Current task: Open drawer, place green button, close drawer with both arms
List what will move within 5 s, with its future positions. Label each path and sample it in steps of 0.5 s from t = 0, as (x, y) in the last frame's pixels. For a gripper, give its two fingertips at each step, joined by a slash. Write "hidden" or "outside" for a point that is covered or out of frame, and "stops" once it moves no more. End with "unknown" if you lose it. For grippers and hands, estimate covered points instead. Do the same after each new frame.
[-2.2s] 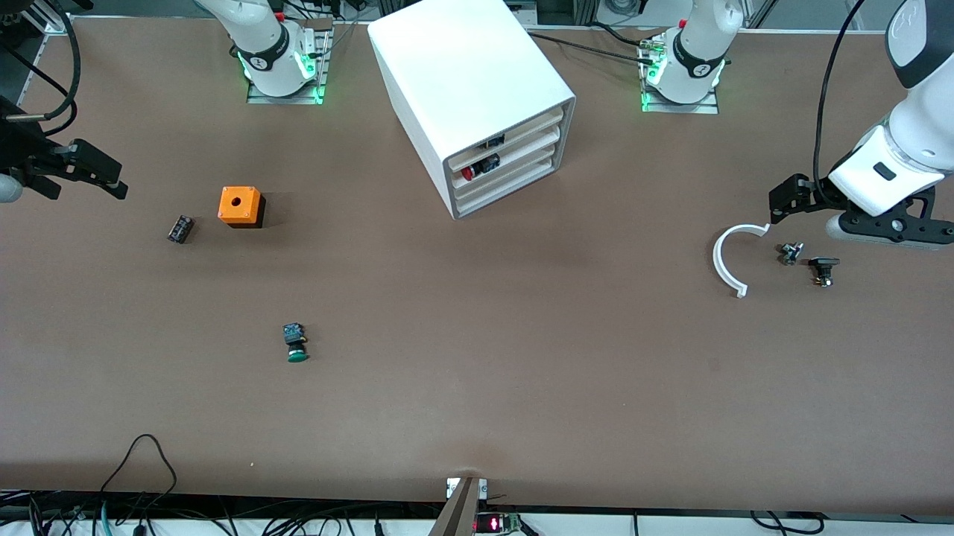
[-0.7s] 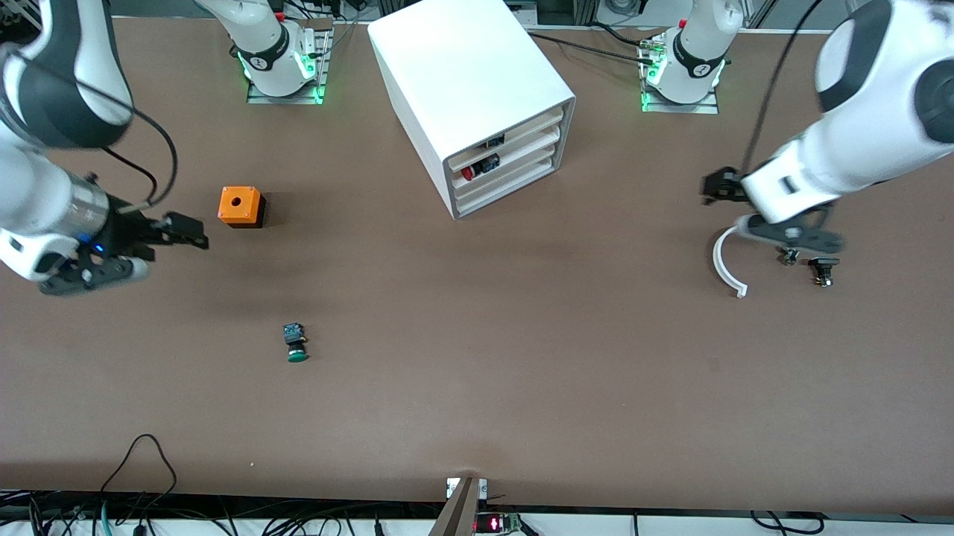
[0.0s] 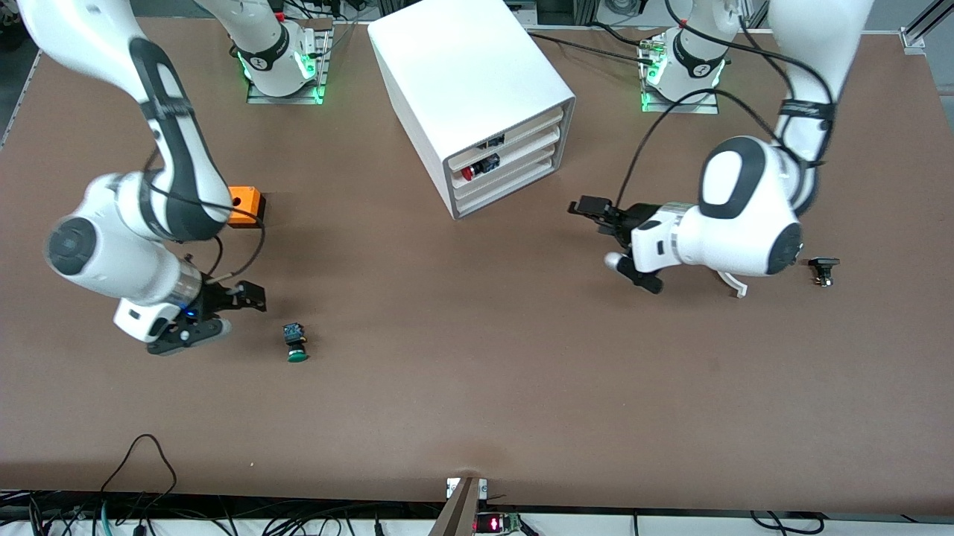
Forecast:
green push button: (295, 342) (295, 342) (295, 342) (300, 340) (311, 335) (324, 329) (349, 318) (385, 301) (421, 285) (485, 257) (531, 242)
white drawer: (483, 141) (483, 141) (483, 141) (483, 141) (483, 141) (483, 141) (491, 153) (508, 176) (524, 198) (529, 205) (529, 205)
robot's left gripper: (570, 207)/(597, 226) (544, 187)/(556, 205) (533, 176)/(540, 194) (526, 173)/(530, 189) (518, 161)/(519, 170) (518, 163)/(519, 167) (534, 190)/(535, 194) (555, 222)/(555, 225) (567, 236)/(568, 241) (578, 246)/(585, 257) (605, 252)/(621, 260)
robot's right gripper: (218, 321)/(261, 308) (265, 333)/(303, 321) (277, 340)/(308, 331) (285, 342)/(302, 337) (313, 325)/(329, 326) (340, 312)/(357, 316) (300, 291)/(319, 296) (315, 270)/(333, 282) (409, 272)/(422, 288) (494, 244)/(504, 260) (538, 233)/(545, 249)

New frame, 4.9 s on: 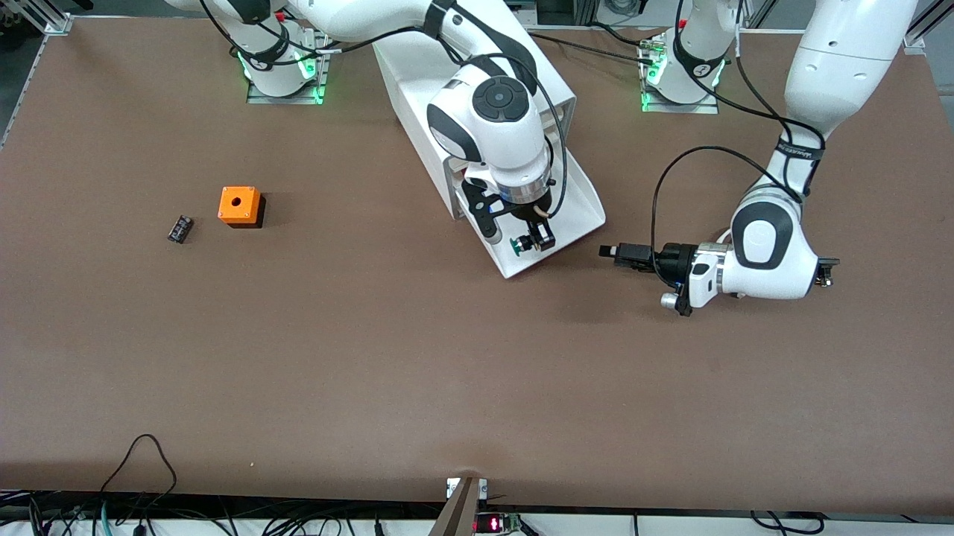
green push button: (529, 241) (536, 244) (540, 247) (540, 247) (540, 247) (540, 247) (535, 242) (518, 221) (508, 206) (499, 191) (490, 177)
white drawer: (529, 205) (529, 205) (529, 205) (529, 205) (529, 205) (529, 205) (525, 200) (508, 179) (499, 166) (491, 153) (483, 141)
robot's left gripper: (599, 251)/(613, 261) (629, 256)/(657, 260) (646, 260)/(679, 260) (651, 259)/(686, 260) (636, 279)/(670, 270) (582, 282)/(615, 265) (554, 264)/(588, 248) (527, 234)/(561, 220) (508, 207)/(543, 195) (499, 190)/(534, 179) (500, 197)/(536, 185)
robot's right gripper: (535, 231)/(543, 247) (542, 234)/(549, 249) (543, 236)/(549, 252) (530, 238)/(545, 272) (474, 252)/(499, 288) (391, 265)/(426, 298) (304, 276)/(345, 303) (214, 261)/(265, 274) (142, 244)/(198, 248) (101, 215)/(159, 217) (108, 198)/(168, 196)

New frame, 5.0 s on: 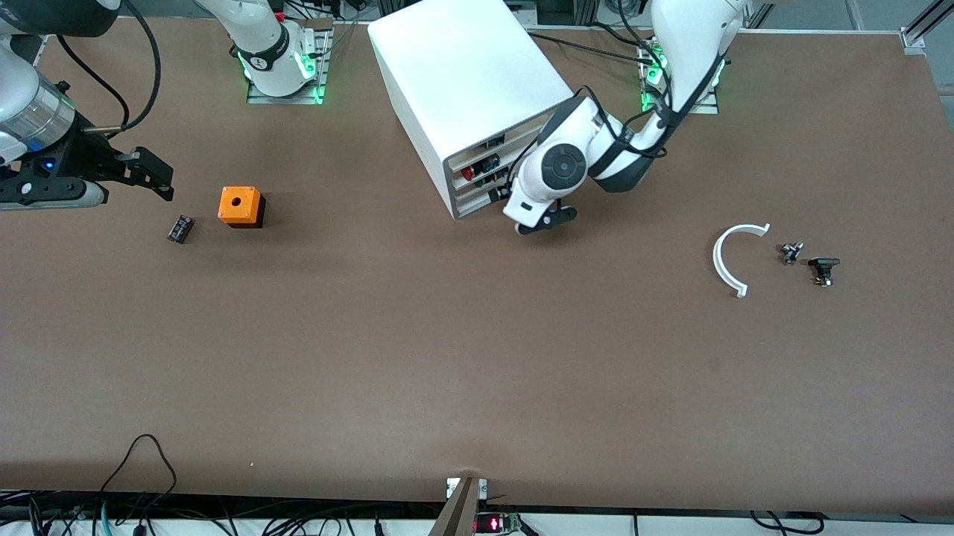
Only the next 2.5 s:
robot's left gripper: (499, 194)/(534, 182) (549, 242)/(587, 231) (607, 268)/(650, 265) (707, 251)/(757, 260) (776, 191)/(833, 195) (769, 192)/(826, 190)
robot's right gripper: (108, 199)/(168, 197) (107, 197)/(168, 194) (93, 196)/(156, 194) stops

